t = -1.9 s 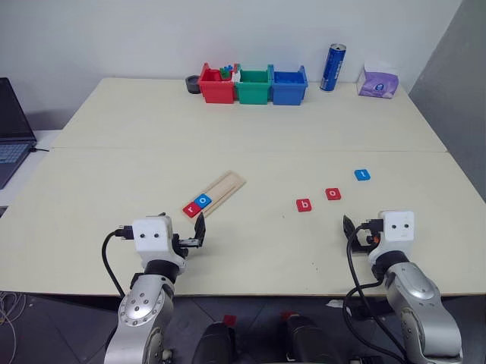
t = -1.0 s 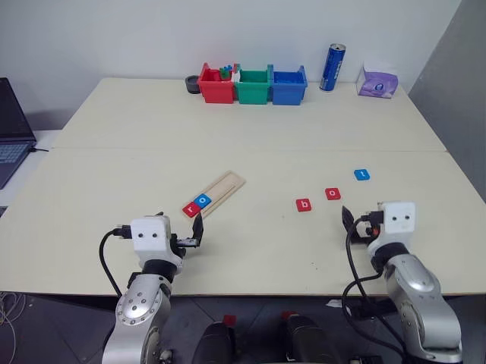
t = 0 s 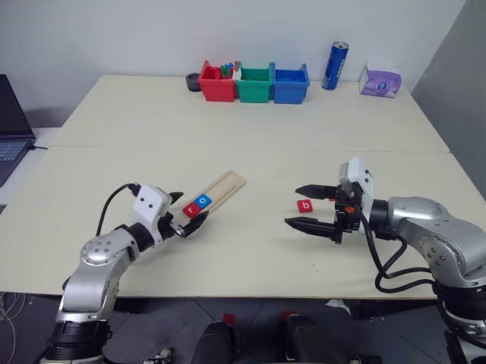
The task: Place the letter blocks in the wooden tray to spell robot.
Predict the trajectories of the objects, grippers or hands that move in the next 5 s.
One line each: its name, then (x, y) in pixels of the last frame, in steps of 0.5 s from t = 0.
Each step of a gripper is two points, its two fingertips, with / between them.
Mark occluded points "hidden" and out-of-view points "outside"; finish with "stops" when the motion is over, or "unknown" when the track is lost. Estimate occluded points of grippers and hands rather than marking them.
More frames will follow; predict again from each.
wooden tray: (214, 197) (214, 197) (215, 197) (218, 196) (247, 223) (261, 228) stops
red letter r block: (191, 209) (191, 209) (192, 209) (195, 206) (218, 223) (232, 224) stops
blue letter o block: (203, 201) (203, 201) (204, 200) (208, 198) (235, 221) (249, 225) stops
left gripper: (184, 193)/(209, 211) (186, 198)/(208, 216) (189, 200)/(209, 218) (193, 199)/(210, 215) (222, 213)/(226, 239) (238, 214)/(237, 242) (241, 212)/(238, 243) (243, 211)/(245, 242) (250, 206)/(260, 238) stops
right gripper: (285, 220)/(295, 190) (283, 218)/(295, 190) (283, 216)/(295, 189) (283, 214)/(295, 187) (294, 223)/(304, 193) (295, 225)/(305, 195) (294, 225)/(305, 195) (294, 221)/(310, 195) (295, 213)/(318, 194) (296, 208)/(319, 195) (301, 207)/(317, 199)

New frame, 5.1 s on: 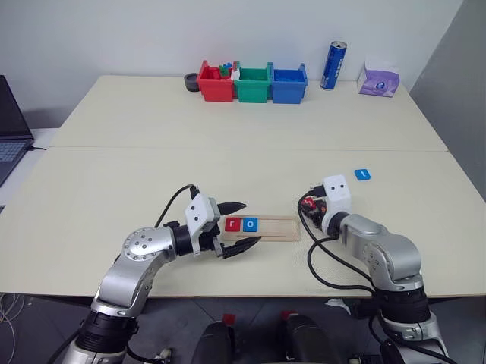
red letter b block: (308, 203) (326, 224) (320, 238) (319, 240) (319, 240) (322, 240) (316, 237) (292, 225) (274, 222) (268, 227) (268, 225)
left gripper: (247, 206)/(262, 237) (250, 216)/(262, 251) (255, 217)/(266, 253) (257, 216)/(267, 250) (262, 213)/(272, 248) (264, 219)/(273, 254) (260, 218)/(268, 254) (234, 207)/(242, 242) (220, 203)/(230, 237) (222, 209)/(232, 243) (222, 209)/(232, 243)
right gripper: (301, 207)/(317, 200) (319, 228)/(335, 221) (311, 242)/(333, 233) (318, 209)/(342, 195) (322, 255)/(319, 220) (318, 256)/(313, 227) (313, 246)/(311, 230) (289, 233)/(288, 218) (270, 230)/(270, 215) (265, 235)/(265, 219) (264, 233)/(265, 218)

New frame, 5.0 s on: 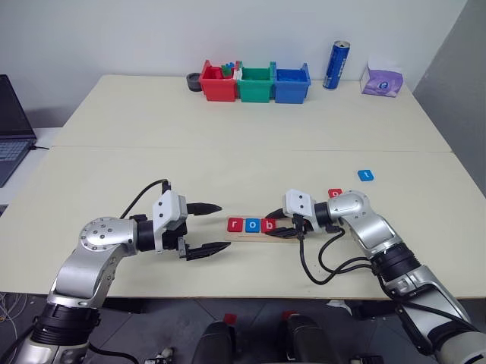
red letter o block: (336, 195) (336, 195) hidden (338, 195) (336, 195) (335, 195) (333, 227) stops
left gripper: (222, 209)/(232, 243) (221, 208)/(230, 242) (231, 202)/(241, 234) (247, 192)/(259, 225) (256, 191)/(269, 224) (260, 191)/(274, 223) (265, 203)/(274, 239) (267, 204)/(275, 240) (272, 204)/(278, 241) (279, 206)/(283, 243) (279, 209)/(282, 248)
right gripper: (264, 233)/(265, 218) (265, 238)/(265, 212) (289, 209)/(297, 180) (312, 199)/(328, 182) (320, 197)/(339, 190) (327, 196)/(344, 195) (325, 227)/(342, 225) (318, 229)/(344, 226) (322, 231)/(344, 215) (333, 237)/(339, 208) (330, 244)/(334, 215)

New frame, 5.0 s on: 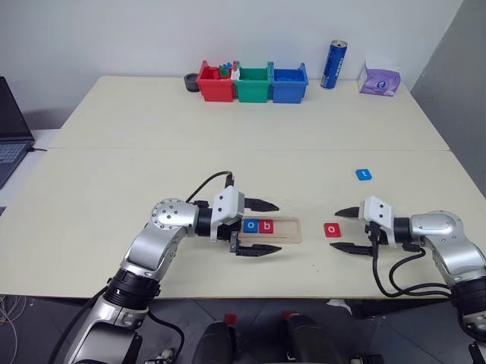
red letter o block: (331, 229) (329, 231) (303, 215) (286, 221) (286, 222) stops
left gripper: (279, 209)/(282, 248) (280, 212)/(282, 251) (251, 201)/(254, 238) (243, 204)/(245, 240) stops
right gripper: (330, 244)/(334, 215) (327, 239)/(330, 224) (302, 224)/(304, 209) (285, 229)/(286, 214) (285, 231)/(286, 215) (284, 232)/(284, 216) (283, 233)/(283, 218) (283, 238)/(284, 210) (283, 227)/(285, 209) (281, 220)/(282, 214) (280, 219)/(280, 216)

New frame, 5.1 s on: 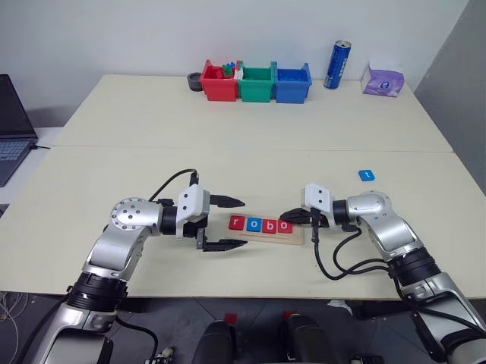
blue letter t block: (367, 175) (367, 175) (367, 175) (367, 175) (365, 175) (364, 174) (366, 174) (369, 174) (361, 193) (344, 220) (339, 233)
left gripper: (245, 205)/(248, 242) (245, 204)/(248, 241) (245, 204)/(248, 241) (245, 204)/(248, 241) (268, 181)/(279, 215) (289, 162)/(306, 194) (293, 162)/(310, 194) (291, 164)/(307, 195) (287, 178)/(299, 212) (281, 200)/(287, 237) (279, 209)/(283, 247)
right gripper: (279, 218)/(279, 216) (280, 213)/(280, 211) (281, 215)/(281, 213) (279, 215)/(279, 212) (321, 190)/(334, 183) (350, 175)/(376, 167) (354, 176)/(381, 173) (362, 176)/(379, 175) (350, 194)/(372, 192) (330, 221)/(360, 219) (330, 209)/(361, 207)

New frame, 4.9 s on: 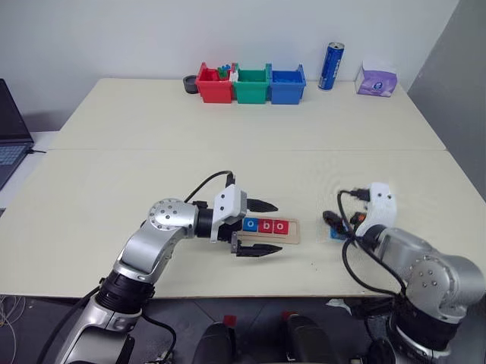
blue letter t block: (338, 232) (343, 235) (340, 233) (341, 232) (342, 232) (323, 226) (298, 224) (300, 227) (298, 227) (297, 230) (297, 231)
left gripper: (279, 210)/(283, 248) (282, 205)/(287, 244) (288, 205)/(291, 244) (289, 205)/(292, 244) (290, 205)/(292, 244) (269, 202)/(270, 241) (240, 200)/(240, 236) (247, 200)/(248, 238) (250, 200)/(251, 238) stops
right gripper: (323, 214)/(357, 214) (348, 207)/(368, 192) (338, 247)/(346, 220) (335, 243)/(341, 222) (333, 238)/(336, 224) (315, 232)/(317, 218) (291, 230)/(292, 216) (292, 234)/(293, 219) (290, 234)/(291, 219) (289, 237)/(289, 218) (287, 242)/(289, 213)

